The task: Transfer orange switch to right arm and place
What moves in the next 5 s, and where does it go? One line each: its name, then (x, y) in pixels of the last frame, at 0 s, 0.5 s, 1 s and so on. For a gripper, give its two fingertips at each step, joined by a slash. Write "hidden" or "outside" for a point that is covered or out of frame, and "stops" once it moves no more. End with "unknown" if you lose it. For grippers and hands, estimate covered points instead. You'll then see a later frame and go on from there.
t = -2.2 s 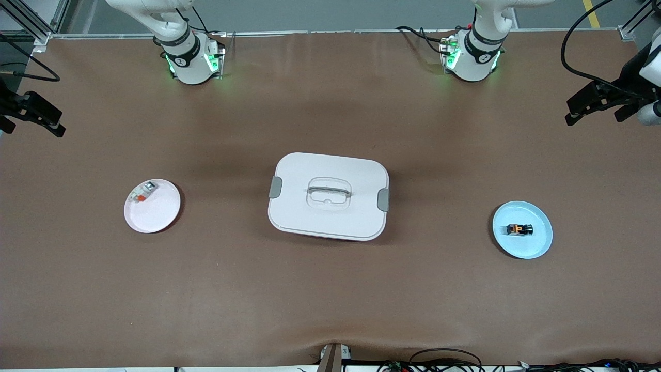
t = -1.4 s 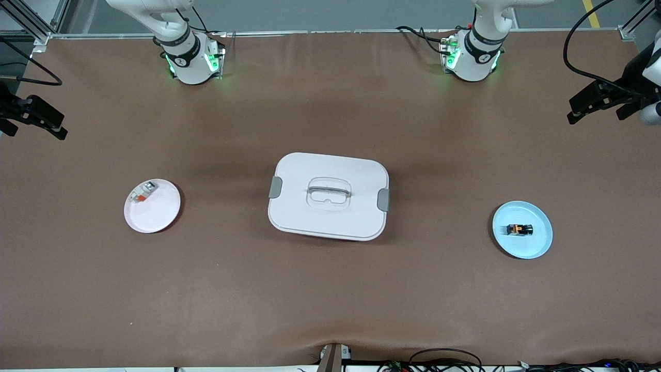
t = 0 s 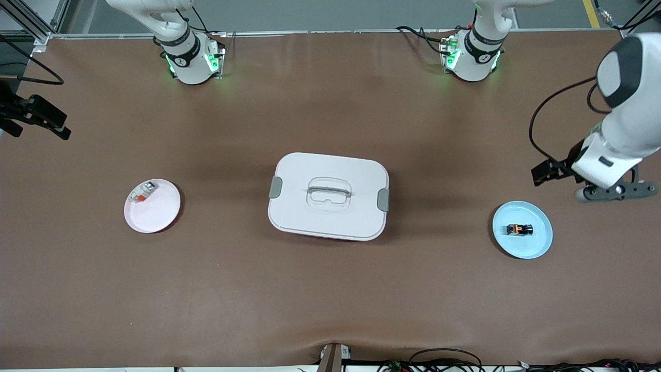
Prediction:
orange and black switch: (519, 229) (519, 229) (519, 229) (519, 229) (519, 229) (519, 229) (519, 229) (519, 229) (520, 229) (520, 226) (507, 210)
robot's left gripper: (537, 182)/(575, 179) (533, 215)/(570, 216) (517, 226)/(549, 229) (508, 225)/(538, 229) (511, 227)/(540, 230) (508, 227)/(537, 230) (506, 229)/(534, 231) (509, 230)/(532, 232) (513, 233)/(534, 234) (514, 229)/(537, 230) (507, 210)/(530, 207)
robot's right gripper: (22, 133)/(67, 136) (29, 135)/(72, 137) (33, 142)/(71, 141) stops

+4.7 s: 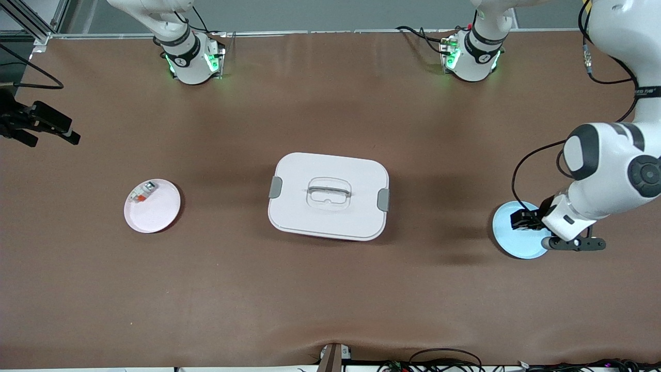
orange and black switch: (521, 224) (501, 204) (452, 180) (391, 158) (326, 150) (287, 148) (273, 153) stops
robot's left gripper: (515, 225)/(538, 225) (497, 204)/(520, 200) (448, 183)/(467, 172) (391, 164)/(404, 144) (319, 159)/(329, 134) (281, 158)/(288, 132) (271, 163)/(276, 138) stops
robot's right gripper: (38, 143)/(77, 141) (37, 143)/(77, 141) (35, 143)/(75, 142) (33, 144)/(73, 142) (25, 146)/(69, 143) (68, 155)/(114, 146) (175, 141)/(216, 133) (232, 142)/(268, 138) (247, 148)/(280, 145) (255, 152)/(288, 148) (270, 153)/(286, 152)

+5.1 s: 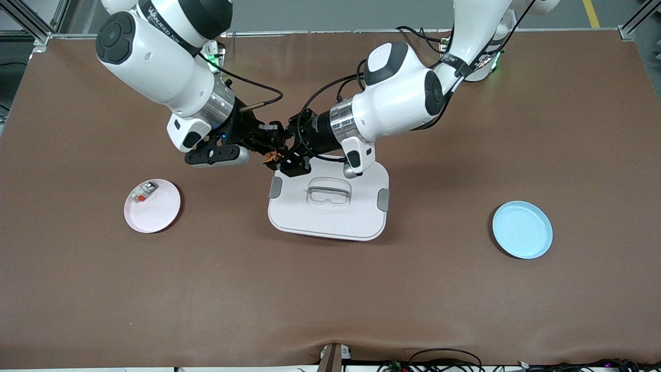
orange and black switch: (273, 156) (272, 158) (252, 155) (198, 165) (143, 187) (123, 207) (134, 210) (145, 213) (155, 211) stops
robot's left gripper: (271, 166)/(275, 140) (272, 168)/(276, 141) (300, 189)/(306, 156) (388, 232)/(396, 201) (487, 235)/(510, 212) (555, 198)/(593, 184) (587, 149)/(635, 143) (585, 132)/(632, 127) stops
robot's right gripper: (270, 154)/(286, 152) (271, 155)/(286, 153) (253, 150)/(269, 147) (186, 166)/(202, 157) (125, 193)/(137, 179) (112, 213)/(122, 200) (125, 216)/(132, 204) (135, 222)/(141, 210) (152, 216)/(157, 205) (154, 214)/(158, 203) (151, 217)/(158, 199)

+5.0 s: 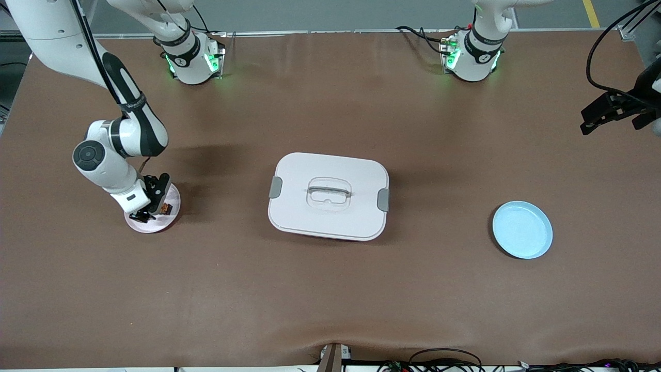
robot's left gripper: (584, 131)/(632, 126) (585, 131)/(633, 126) (584, 130)/(631, 125) (581, 130)/(628, 126) (581, 130)/(628, 126) (577, 130)/(624, 126) (575, 132)/(622, 129) (576, 132)/(622, 129) (572, 132)/(619, 129) stops
robot's right gripper: (151, 217)/(158, 198) (146, 221)/(157, 196) (137, 223)/(148, 197) (123, 218)/(136, 189) (126, 205)/(146, 177) (116, 194)/(143, 167) (115, 182)/(147, 160) (107, 180)/(142, 160) (90, 182)/(129, 162) (83, 182)/(124, 163) (77, 181)/(120, 164)

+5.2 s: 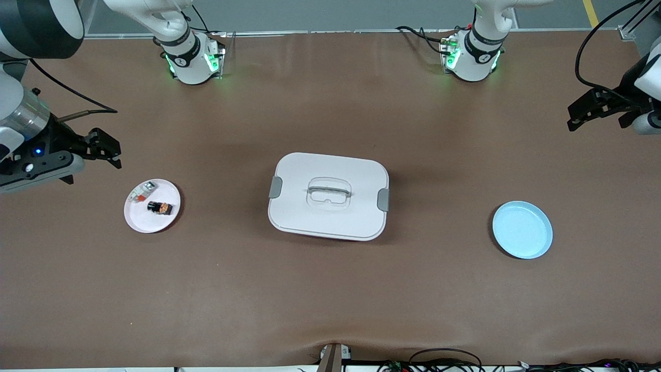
robot's right gripper: (73, 179)/(118, 165) (71, 176)/(116, 163) (66, 176)/(111, 164) (64, 176)/(110, 164) (64, 176)/(109, 164) (57, 176)/(104, 164) (54, 176)/(101, 164) (29, 175)/(77, 166) (28, 175)/(76, 166) (26, 173)/(74, 166) (16, 166)/(64, 164)

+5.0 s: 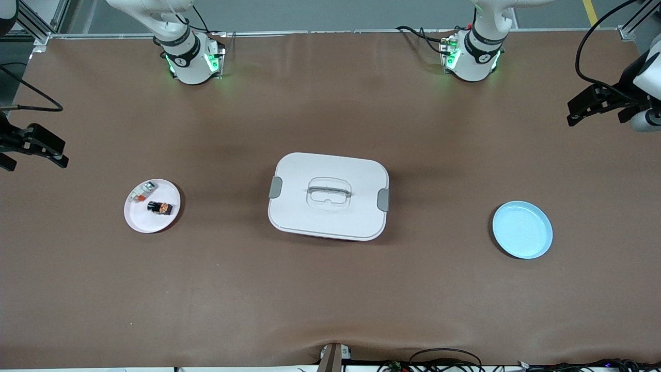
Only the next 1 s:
robot's right gripper: (16, 167)/(64, 164) (17, 162)/(63, 160) (26, 156)/(70, 154)

